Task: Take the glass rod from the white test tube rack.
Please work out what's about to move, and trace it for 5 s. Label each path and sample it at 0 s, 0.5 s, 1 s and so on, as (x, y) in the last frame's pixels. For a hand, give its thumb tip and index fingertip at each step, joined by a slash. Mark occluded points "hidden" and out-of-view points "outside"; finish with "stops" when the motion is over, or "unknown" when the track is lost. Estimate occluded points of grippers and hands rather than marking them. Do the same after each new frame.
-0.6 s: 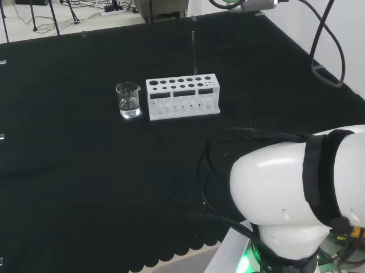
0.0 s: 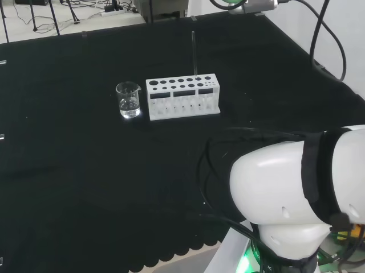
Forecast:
white robot hand: outside outside outside outside (187, 6)/(179, 2) (187, 9)/(179, 5) (189, 16)/(181, 13) (191, 25)/(184, 22) (193, 34)/(185, 32) (195, 43)/(188, 41) (195, 45)/(188, 43)

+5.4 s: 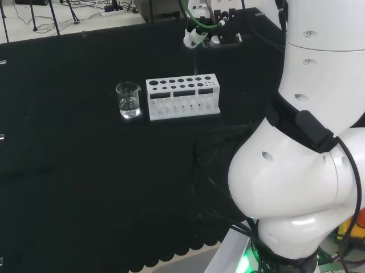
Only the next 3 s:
glass rod: (196, 68) (196, 68) (196, 68) (196, 68) (196, 65) (196, 54) (195, 36)
white robot hand: (196, 45)/(189, 44) (197, 48)/(190, 48) (196, 47)/(190, 46) (197, 46)/(192, 46) (198, 45)/(192, 45) (198, 35)/(193, 34) (197, 21)/(192, 20)

